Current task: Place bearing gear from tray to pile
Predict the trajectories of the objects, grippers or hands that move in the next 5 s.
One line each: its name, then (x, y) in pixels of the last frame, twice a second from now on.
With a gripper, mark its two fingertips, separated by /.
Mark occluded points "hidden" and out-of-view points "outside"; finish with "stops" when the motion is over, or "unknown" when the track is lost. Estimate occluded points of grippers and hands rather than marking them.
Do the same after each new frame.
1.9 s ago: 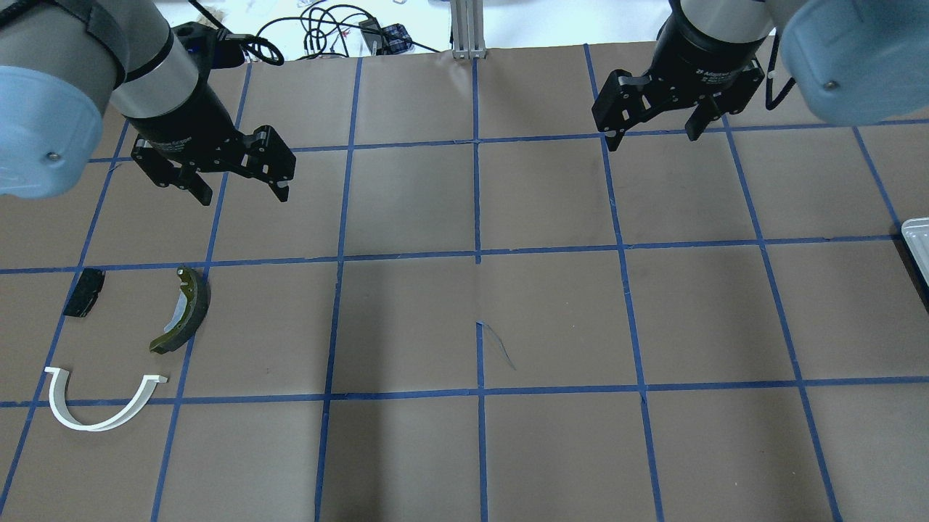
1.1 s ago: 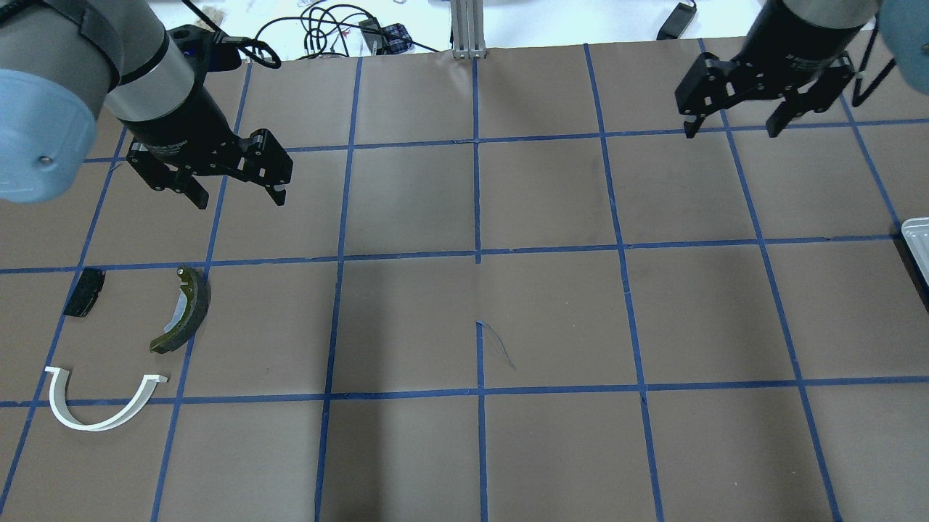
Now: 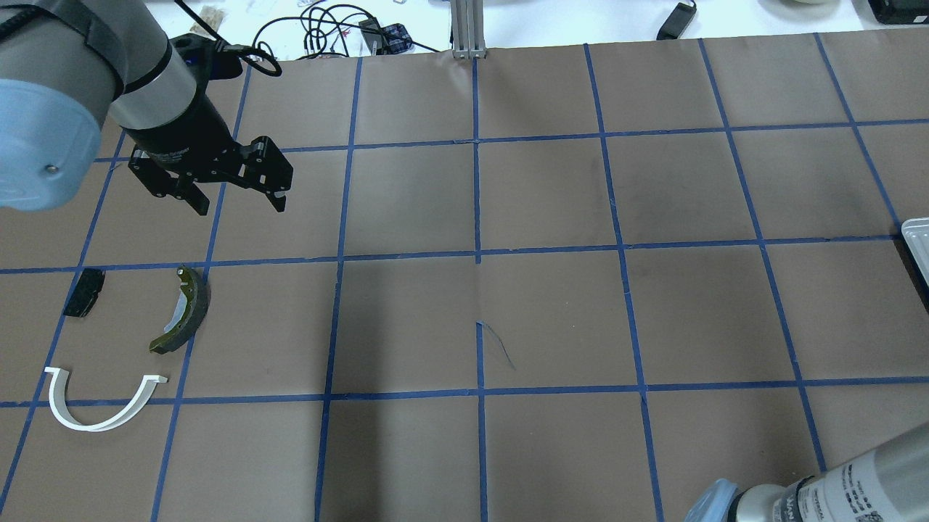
small black bearing gear: hidden hidden hidden hidden hidden hidden hidden (570, 181) hidden hidden (414, 309)
robot's left gripper: (211, 210)/(281, 206) (211, 212)/(281, 208) (211, 213)/(281, 209) (211, 214)/(281, 210) (210, 213)/(280, 209) (209, 212)/(279, 208) (210, 210)/(280, 206) (208, 210)/(278, 206) (208, 210)/(278, 206) (208, 211)/(277, 207) (235, 224)/(300, 219)
robot's right gripper: outside outside outside outside outside outside (726, 139)/(741, 137) (504, 222)/(518, 221) (435, 298)/(450, 297) (450, 270)/(498, 266) (619, 200)/(675, 195)

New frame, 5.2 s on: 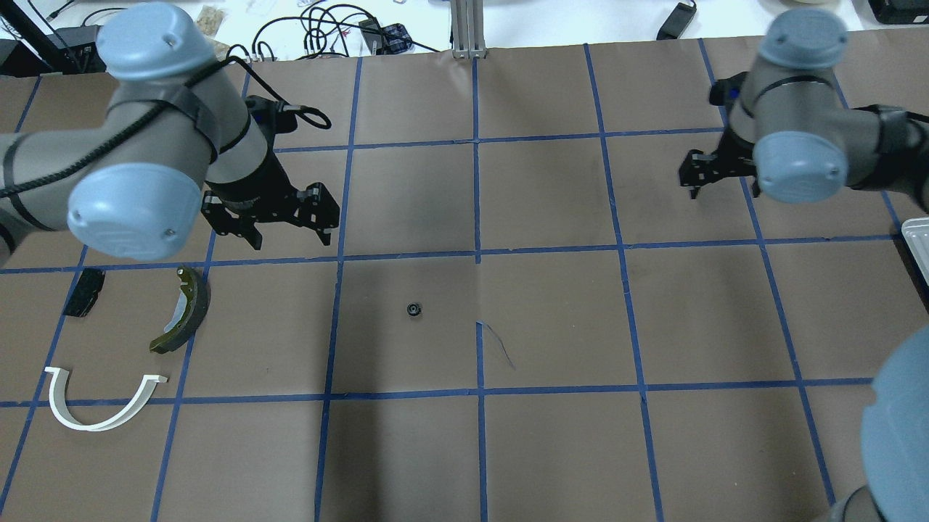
small black bearing gear: (414, 309) (414, 309) (414, 309) (414, 309) (414, 309) (414, 309) (414, 309) (391, 288) (319, 263) (246, 267) (175, 281)
robot's left gripper: (264, 246)/(327, 241) (319, 285)/(377, 280) (364, 294)/(419, 287) (383, 304)/(436, 297) (387, 310)/(434, 304) (396, 310)/(431, 305) (408, 310)/(421, 308) (392, 290)/(405, 289) (321, 262)/(335, 261) (209, 258)/(224, 259) (124, 283)/(137, 285)
robot's right gripper: (714, 189)/(773, 186) (900, 215)/outside outside outside outside outside outside outside outside outside outside

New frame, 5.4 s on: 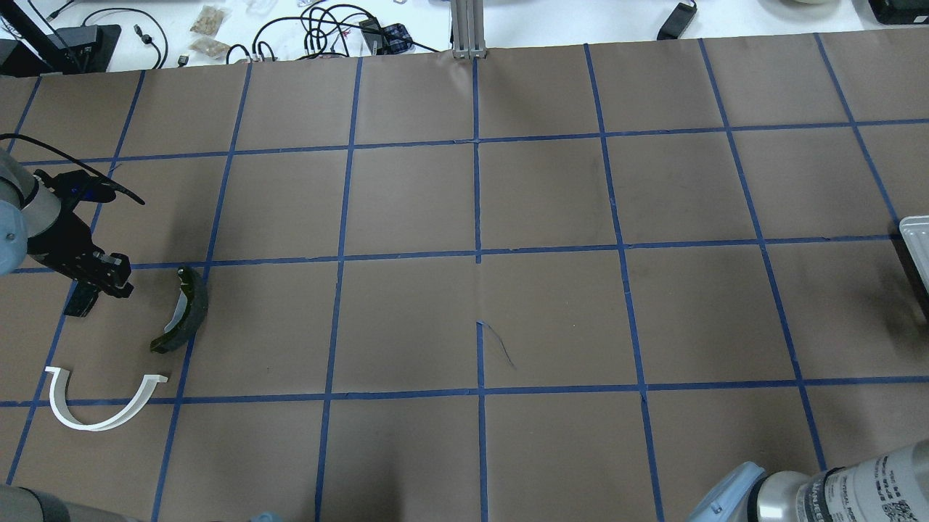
small black bearing gear: (123, 291) (129, 301) (134, 306) (138, 311) (139, 313) (139, 315) (139, 316) (139, 316) (139, 316) (139, 316) hidden
small black bearing gear: hidden hidden hidden (701, 231) (595, 263) (489, 294) (436, 310) stops
robot's left gripper: (117, 291)/(129, 293) (122, 302)/(133, 303) (131, 307)/(142, 308) (134, 312)/(145, 313) (118, 306)/(149, 308) (75, 269)/(122, 271) (86, 222)/(139, 223) (194, 201)/(251, 201) (312, 219)/(370, 218) (376, 265)/(430, 262) (401, 287)/(454, 284)
robot's right gripper: outside outside (905, 251)/(911, 239) (701, 221)/(712, 213) (533, 275)/(546, 271) (457, 301)/(472, 298) (479, 238)/(532, 232) (615, 151)/(684, 139) (668, 141)/(747, 137) (644, 148)/(723, 145) (643, 147)/(721, 145)

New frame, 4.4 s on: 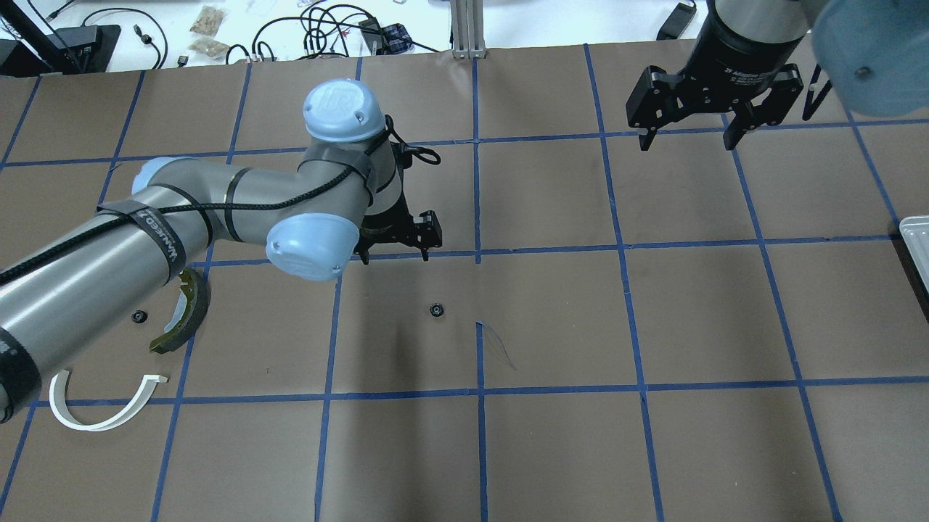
small black bearing gear: (436, 310) (436, 310) (436, 310) (436, 310) (436, 310) (408, 298) (324, 258) (241, 219) (188, 243) (141, 279) (114, 304)
robot's left gripper: (367, 258)/(422, 255) (399, 285)/(452, 282) (407, 297)/(454, 295) (412, 303)/(452, 302) (419, 312)/(446, 311) (430, 305)/(443, 304) (384, 257)/(398, 255) (248, 215)/(262, 214) (119, 244)/(133, 244) (89, 289)/(101, 289) (111, 308)/(123, 309)

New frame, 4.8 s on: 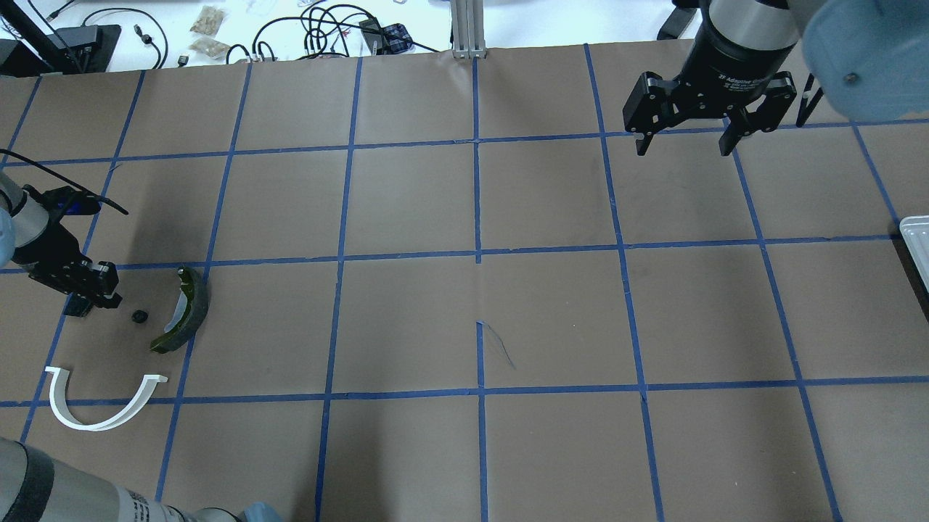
small black bearing gear: (112, 302) (119, 309) (125, 316) stops
robot's left gripper: (105, 303)/(117, 303) (119, 316)/(130, 316) (118, 316)/(130, 317) (118, 314)/(129, 314) (107, 312)/(128, 314) (75, 297)/(117, 300) (71, 235)/(127, 237) (133, 165)/(197, 169) (200, 154)/(267, 159) (228, 170)/(295, 173) (211, 174)/(280, 179)

